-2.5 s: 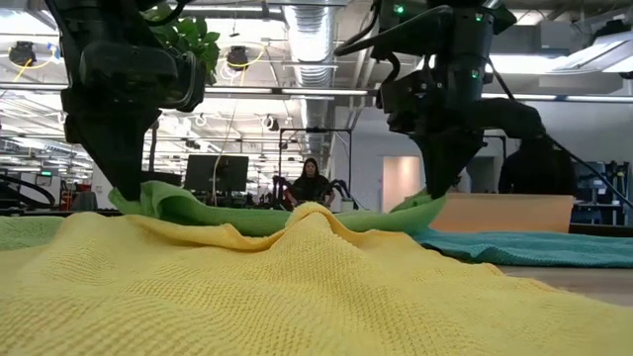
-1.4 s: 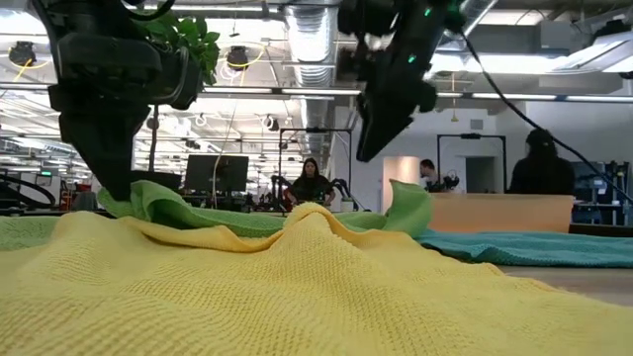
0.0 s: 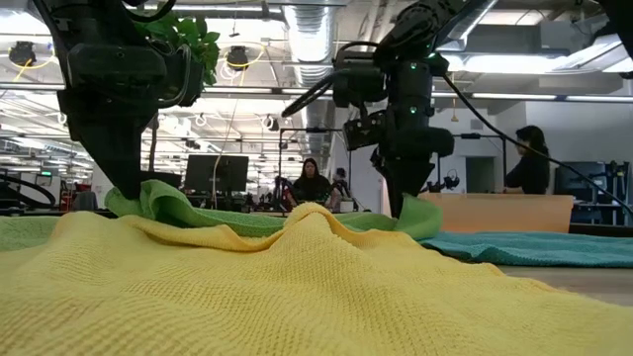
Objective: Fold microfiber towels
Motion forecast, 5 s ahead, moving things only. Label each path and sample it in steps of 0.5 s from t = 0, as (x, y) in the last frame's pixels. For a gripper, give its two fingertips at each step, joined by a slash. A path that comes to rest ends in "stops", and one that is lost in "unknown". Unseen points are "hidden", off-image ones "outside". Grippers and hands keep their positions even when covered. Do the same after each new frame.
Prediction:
green microfiber towel: (274, 217) (273, 217) (272, 216) (264, 216) (257, 216) (257, 216) (257, 217) (257, 217) (257, 217) (259, 217) (263, 217)
robot's left gripper: (133, 199)/(133, 199) (134, 198)/(134, 198) (134, 198)/(134, 198) (113, 199)/(113, 199) (110, 198)/(110, 198) (112, 198)/(112, 198) (113, 198)/(113, 198) (112, 199)/(112, 199) (114, 199)/(114, 199) (114, 199)/(114, 199) (124, 196)/(124, 196)
robot's right gripper: (401, 219)/(396, 218) (398, 218)/(394, 218) (398, 216)/(397, 215) (407, 208)/(407, 208) (410, 209)/(409, 208) (419, 213)/(408, 207) (416, 213)/(399, 205) (411, 221)/(397, 215) (414, 234)/(401, 226) (407, 230)/(401, 226) (407, 222)/(407, 221)

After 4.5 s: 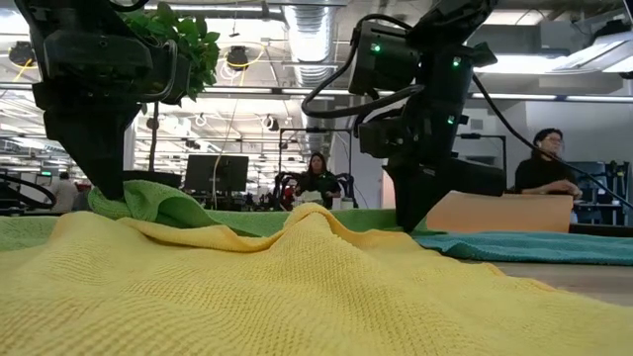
green microfiber towel: (259, 217) (263, 217) (252, 203) (249, 204) (245, 203) (241, 204) (238, 206) (235, 218) stops
robot's left gripper: (114, 199)/(114, 199) (124, 196)/(124, 196) (91, 193)/(91, 193) (126, 190)/(126, 190) (136, 187)/(136, 187) (120, 185)/(120, 185) (129, 179)/(131, 178) (131, 182)/(151, 183) (132, 141)/(145, 145) (163, 167)/(162, 171) (160, 226)/(154, 242)
robot's right gripper: (407, 230)/(401, 226) (407, 222)/(407, 221) (397, 190)/(396, 190) (341, 167)/(341, 166) (320, 160)/(320, 159) (310, 155)/(310, 155) (312, 157)/(311, 155) (314, 161)/(313, 152) (338, 143)/(332, 135) (369, 58)/(359, 61) (383, 45)/(368, 50)

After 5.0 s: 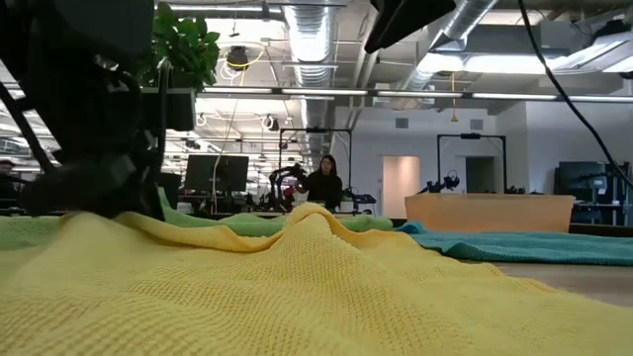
green microfiber towel: (235, 220) (235, 220) (235, 220) (247, 217) (255, 214) (294, 211) (312, 204) (325, 201) (330, 205) (333, 210) (336, 213)
robot's left gripper: (160, 226)/(154, 242) (155, 224)/(152, 234) (155, 221)/(155, 221) (196, 193)/(196, 193) (264, 186)/(264, 186) (309, 176)/(309, 176) (337, 156)/(337, 156) (350, 145)/(350, 145) (355, 146)/(355, 146) (362, 176)/(362, 176) (362, 172)/(366, 177)
robot's right gripper: (383, 45)/(368, 50) (380, 50)/(366, 55) (383, 52)/(369, 57) (383, 88)/(370, 90) (395, 127)/(382, 125) (400, 130)/(387, 128) stops

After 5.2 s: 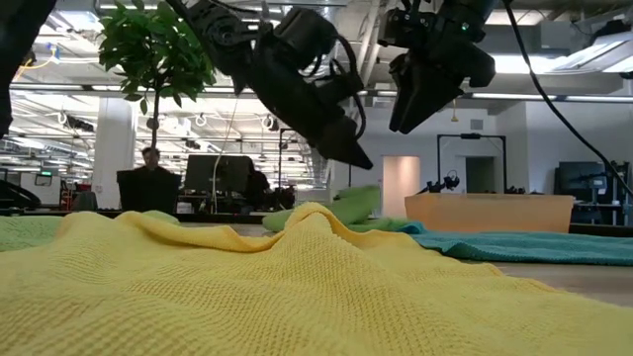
green microfiber towel: (337, 215) (338, 216) (340, 216) (342, 215) (342, 215) (342, 215) (342, 215) (343, 215) (348, 210) (356, 197) (363, 184)
robot's left gripper: (366, 160)/(372, 166) (343, 167)/(348, 172) (345, 189)/(351, 197) (363, 180)/(369, 190) (324, 155)/(328, 163) (298, 190)/(298, 198) (307, 223)/(303, 238) (319, 226)/(316, 242) (320, 235)/(320, 236) (362, 186)/(362, 186) (367, 143)/(367, 143)
robot's right gripper: (403, 132)/(392, 129) (407, 134)/(396, 131) (408, 133)/(396, 130) (409, 134)/(397, 130) (413, 134)/(401, 130) (411, 125)/(399, 121) (410, 125)/(399, 121) (411, 125)/(399, 122) (412, 125)/(400, 122) (440, 112)/(425, 109) (463, 105)/(447, 102)

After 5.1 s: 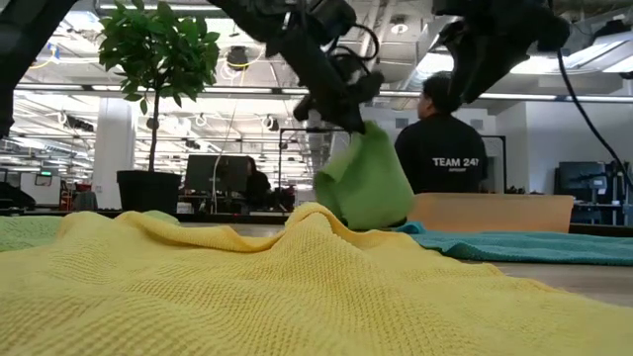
green microfiber towel: (365, 182) (371, 186) (378, 187) (389, 179) (391, 174) (394, 159) (393, 146) (406, 134) (409, 133) stops
robot's left gripper: (362, 133)/(362, 133) (356, 130)/(356, 130) (390, 135)/(390, 135) (397, 130)/(397, 130) (402, 124)/(402, 124) (398, 110)/(398, 110) (395, 89)/(395, 89) (406, 77)/(406, 77) (406, 78)/(406, 78) (409, 76)/(409, 75) (411, 67)/(411, 67)
robot's right gripper: (467, 101)/(450, 99) (493, 81)/(474, 80) (503, 78)/(481, 77) (500, 79)/(480, 76) (498, 81)/(481, 77) (491, 65)/(481, 60) (466, 64)/(463, 60) (441, 96)/(441, 87) (429, 89)/(430, 81) (426, 95)/(428, 84) (435, 112)/(434, 105)

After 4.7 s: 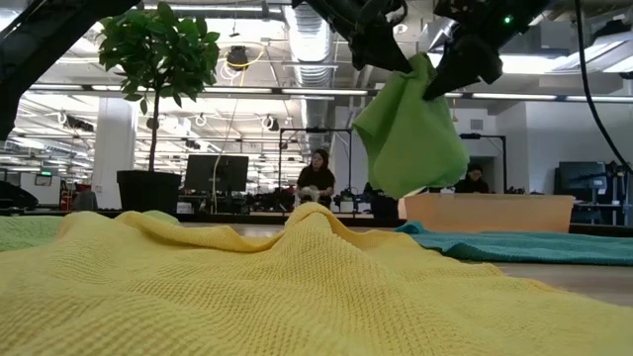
green microfiber towel: (410, 133) (411, 126) (411, 120) (422, 124) (438, 133) (444, 142) (441, 152) (439, 163) (444, 167) (451, 168) (459, 173)
robot's left gripper: (411, 74)/(411, 74) (411, 55)/(411, 55) (402, 59)/(402, 59) (390, 80)/(390, 80) (403, 97)/(403, 97) (406, 114)/(406, 114) (413, 130)/(413, 130) (403, 133)/(403, 133) (411, 156)/(411, 156) (415, 161)/(415, 161) (424, 141)/(424, 141)
robot's right gripper: (425, 98)/(425, 89) (439, 116)/(437, 109) (452, 126)/(450, 121) (464, 112)/(464, 112) (480, 114)/(480, 114) (483, 126)/(483, 125) (484, 144)/(485, 143) (476, 153)/(476, 152) (487, 158)/(488, 157) (494, 161)/(494, 160) (499, 146)/(499, 146)

